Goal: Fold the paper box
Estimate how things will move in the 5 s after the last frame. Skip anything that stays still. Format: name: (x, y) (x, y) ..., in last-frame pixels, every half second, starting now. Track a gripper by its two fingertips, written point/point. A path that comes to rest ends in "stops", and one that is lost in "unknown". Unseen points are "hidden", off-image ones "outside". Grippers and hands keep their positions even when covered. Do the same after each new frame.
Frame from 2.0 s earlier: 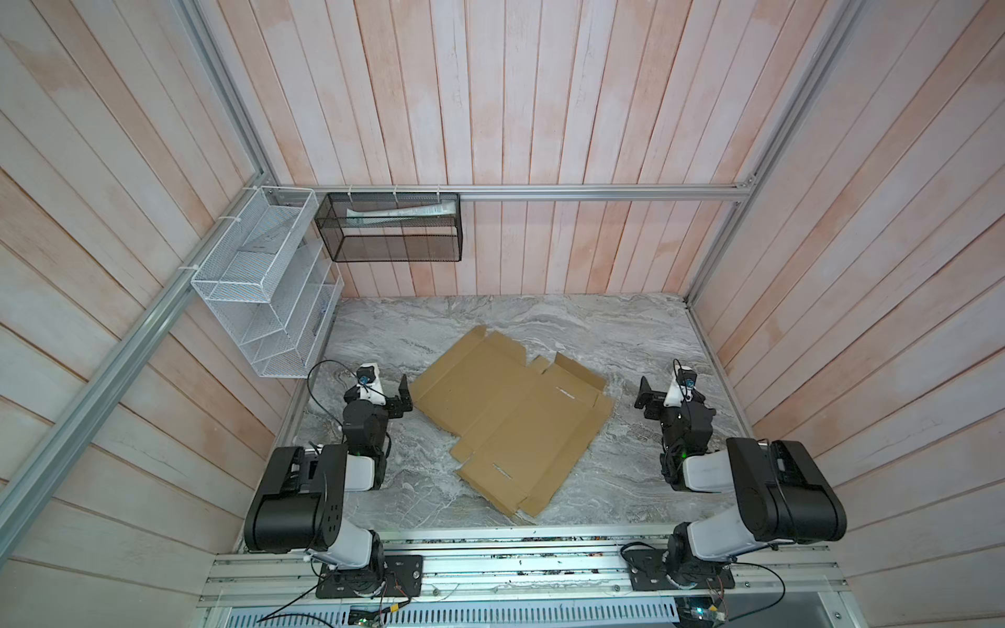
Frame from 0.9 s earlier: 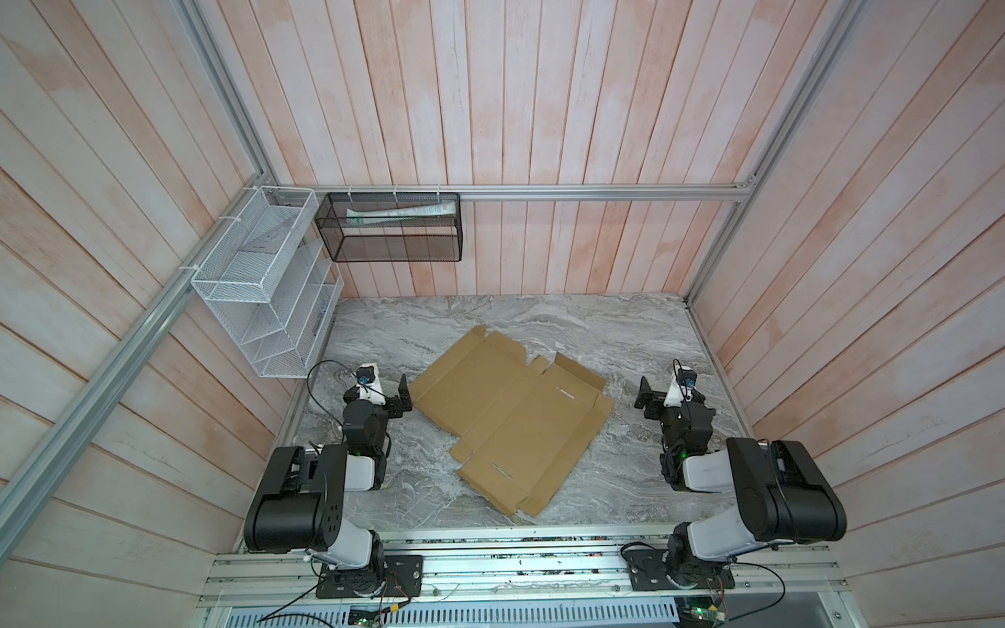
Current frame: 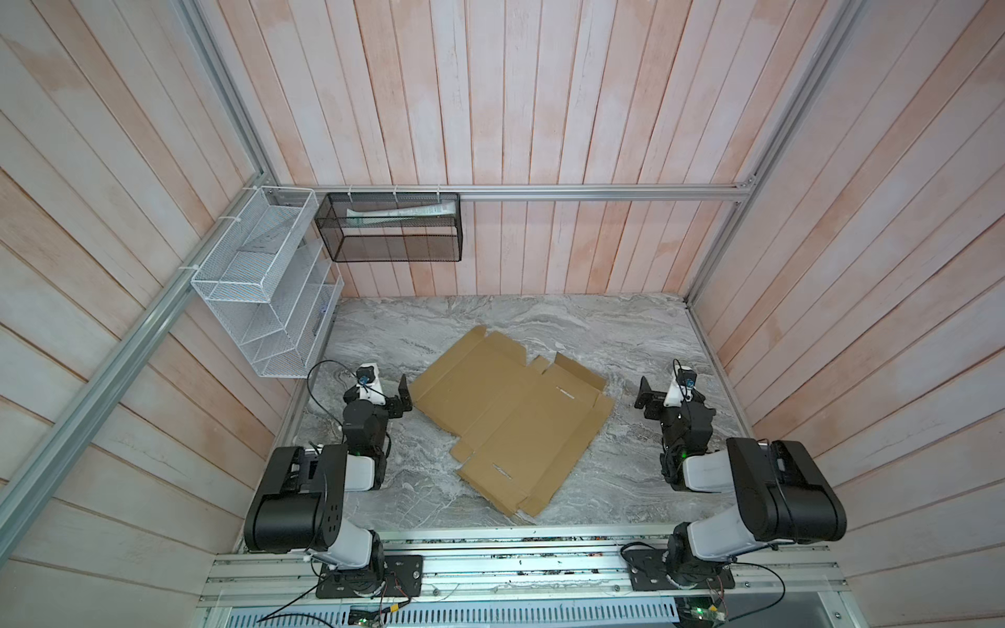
brown cardboard box blank: (510, 418) (510, 418) (510, 418) (510, 418) (510, 418) (510, 418) (510, 418) (510, 418) (502, 414) (505, 404) (507, 396)
robot's left gripper: (366, 380)/(403, 377) (365, 379)/(403, 376) (347, 367)/(384, 355) (360, 363)/(393, 348) (412, 364)/(435, 356) (438, 379)/(440, 378) (442, 393)/(442, 393) (437, 418)/(438, 418) (434, 427)/(434, 427) (442, 433)/(443, 433) (452, 438)/(452, 437)
robot's right gripper: (644, 379)/(682, 384) (644, 379)/(682, 384) (665, 358)/(703, 373) (657, 357)/(690, 376) (604, 376)/(628, 383) (586, 398)/(592, 400) (570, 420)/(570, 420) (561, 426)/(562, 426) (555, 419)/(556, 419) (558, 397)/(559, 397) (560, 380)/(560, 380)

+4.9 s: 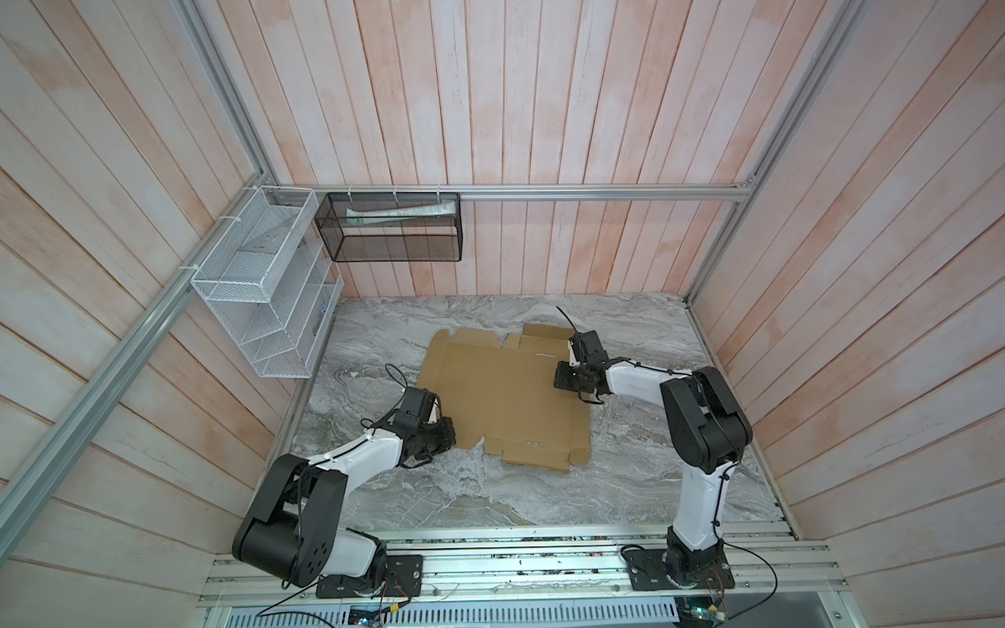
brown cardboard box blank: (507, 396) (507, 396) (507, 396) (507, 396) (509, 400) (499, 395) (489, 390) stops
robot's left gripper: (453, 439)/(453, 439) (451, 403)/(451, 403) (443, 399)/(443, 399) (442, 407)/(442, 407) (444, 414)/(444, 414) (448, 429)/(448, 428) (467, 447)/(467, 447) (452, 403)/(452, 403) (436, 410)/(436, 409) (434, 417)/(435, 417) (440, 422)/(440, 422)
robot's right gripper: (559, 380)/(560, 380) (556, 377)/(558, 378) (539, 420)/(540, 420) (535, 453)/(536, 453) (537, 473)/(538, 473) (547, 460)/(548, 460) (565, 425)/(566, 425) (557, 407)/(560, 407) (538, 404)/(541, 405) (523, 399)/(526, 400) (518, 406)/(521, 406)

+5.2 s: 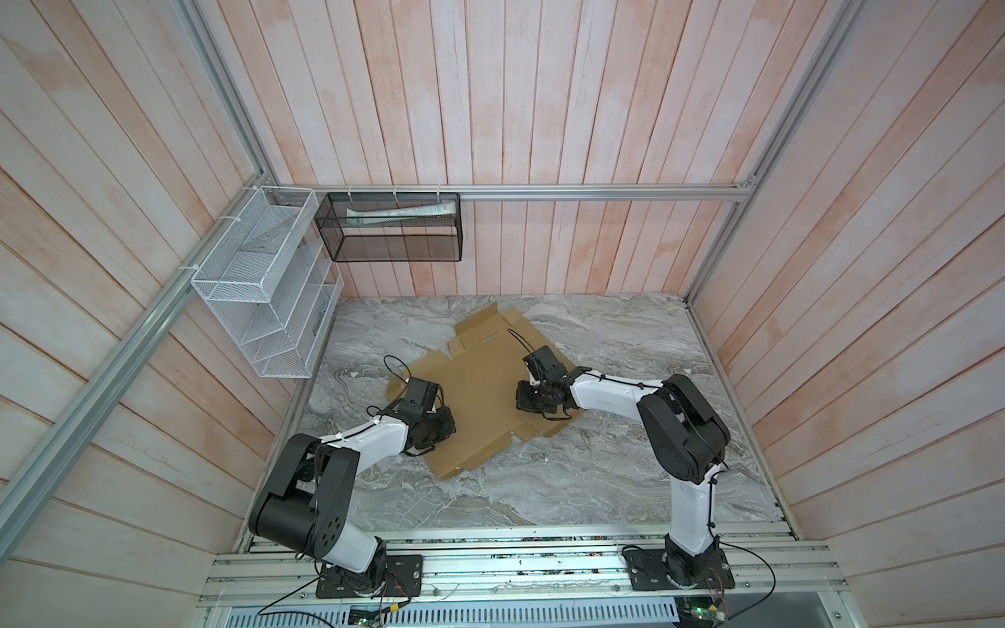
robot's left gripper: (450, 430)/(450, 429) (476, 443)/(476, 443) (441, 406)/(441, 406) (431, 422)/(431, 422) (435, 424)/(435, 424) (446, 435)/(446, 435) (473, 451)/(473, 451) (474, 429)/(474, 429) (451, 417)/(452, 416) (449, 433)/(449, 433) (458, 436)/(458, 436)
robot's right gripper: (519, 403)/(522, 404) (528, 384)/(531, 384) (530, 397)/(533, 397) (530, 410)/(533, 411) (529, 414)/(531, 415) (534, 410)/(536, 410) (543, 394)/(545, 394) (545, 386)/(547, 386) (525, 396)/(528, 397) (520, 412)/(522, 413) (525, 409)/(527, 410)

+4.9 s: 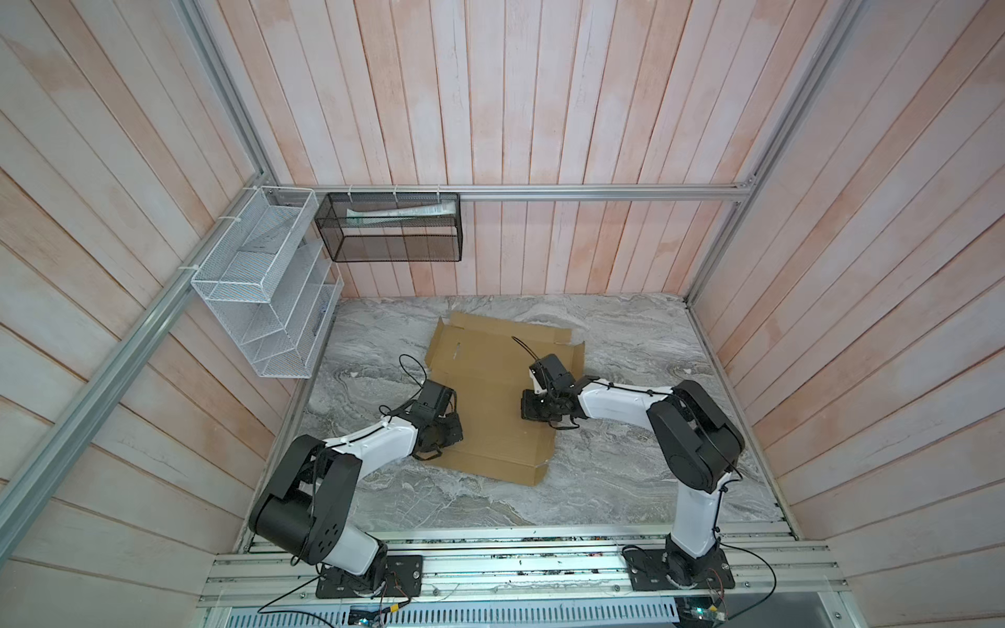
robot's left gripper: (453, 435)/(453, 435) (469, 442)/(469, 442) (445, 407)/(456, 403) (424, 368)/(440, 364) (419, 352)/(433, 349) (422, 351)/(432, 349) stops
robot's right gripper: (522, 412)/(525, 412) (530, 405)/(532, 405) (528, 397)/(530, 398) (526, 397)/(529, 397) (522, 400)/(524, 401) (518, 403)/(521, 403) (516, 403)/(519, 403) (512, 398)/(518, 399) (505, 388)/(515, 391) (499, 370)/(512, 377) (501, 361)/(515, 373)

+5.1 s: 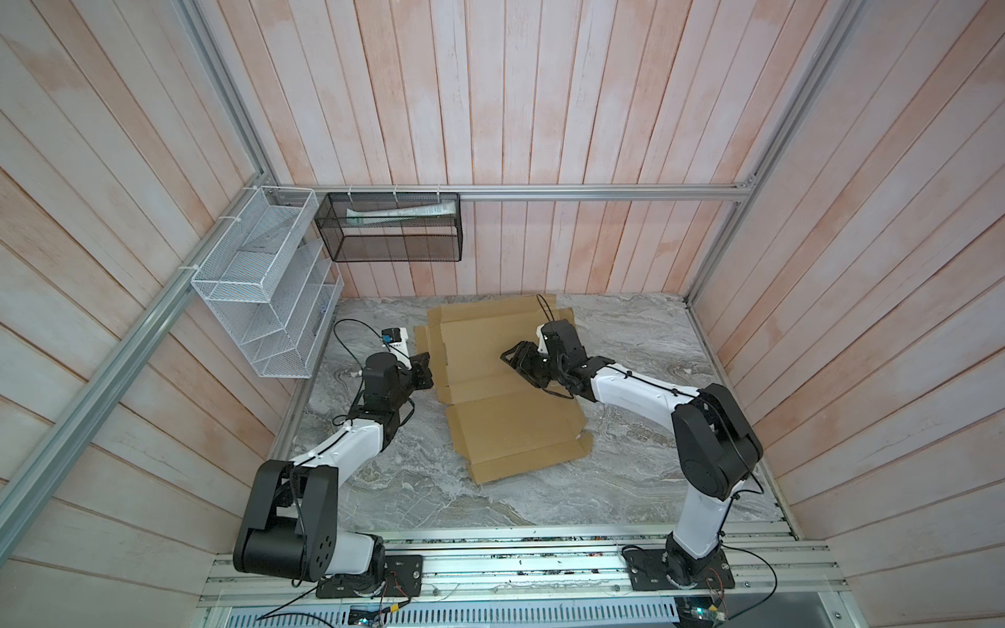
brown cardboard box blank: (502, 386) (509, 387) (513, 388) (515, 388) (513, 383) (512, 379) (510, 380) (511, 374) (513, 369) (516, 365) (517, 362)
robot's left gripper: (428, 355)/(428, 355) (435, 355)/(435, 355) (439, 355)/(439, 355) (440, 355)/(440, 355) (439, 353)/(439, 353) (441, 354)/(441, 354) (442, 356)/(443, 356) (442, 358)/(443, 358) (446, 360)/(446, 360) (453, 364)/(454, 364) (455, 365)/(456, 365)
robot's right gripper: (502, 356)/(516, 369) (509, 334)/(524, 351) (520, 319)/(532, 342) (533, 290)/(539, 316) (534, 283)/(537, 306) (533, 293)/(535, 309) (531, 295)/(532, 308) (526, 301)/(527, 311) (523, 297)/(524, 307) (528, 291)/(529, 300) (525, 278)/(525, 286)

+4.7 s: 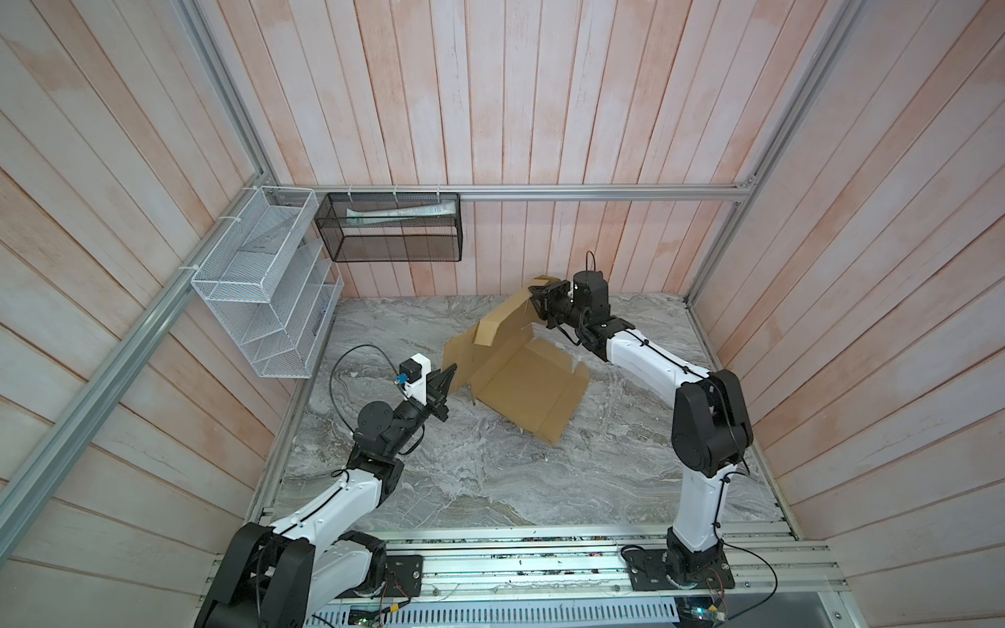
brown cardboard box blank: (517, 363) (517, 362) (517, 361) (516, 360) (519, 360) (522, 361) (525, 363) (525, 369) (527, 377) (520, 379) (517, 385)
robot's left gripper: (455, 365)/(455, 365) (455, 365)/(455, 365) (455, 365)/(455, 365) (454, 366)/(454, 366) (449, 366)/(451, 366) (439, 367)/(451, 372) (421, 376)/(439, 378) (396, 382)/(415, 379) (403, 396)/(420, 392) (414, 399)/(431, 397) (418, 403)/(435, 400)
robot's right gripper: (529, 288)/(530, 296) (520, 278)/(521, 285) (519, 283)/(520, 291) (513, 287)/(514, 290) (513, 291)/(514, 292) (509, 297)/(509, 298) (501, 306)/(501, 307) (492, 317)/(493, 318) (488, 325)/(488, 326) (473, 323)/(473, 324) (477, 336)/(477, 336)

